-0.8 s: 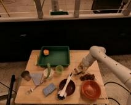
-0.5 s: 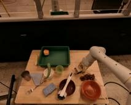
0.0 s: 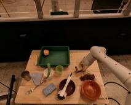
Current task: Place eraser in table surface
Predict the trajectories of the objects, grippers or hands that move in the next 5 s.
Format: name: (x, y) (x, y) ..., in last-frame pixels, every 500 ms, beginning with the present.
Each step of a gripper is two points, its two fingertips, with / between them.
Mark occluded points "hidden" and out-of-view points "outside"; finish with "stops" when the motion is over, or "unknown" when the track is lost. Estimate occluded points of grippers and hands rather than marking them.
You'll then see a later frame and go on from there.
robot's right gripper: (82, 70)/(79, 65) (84, 72)/(78, 62) (85, 72)/(78, 61) (86, 71)/(79, 60) stops

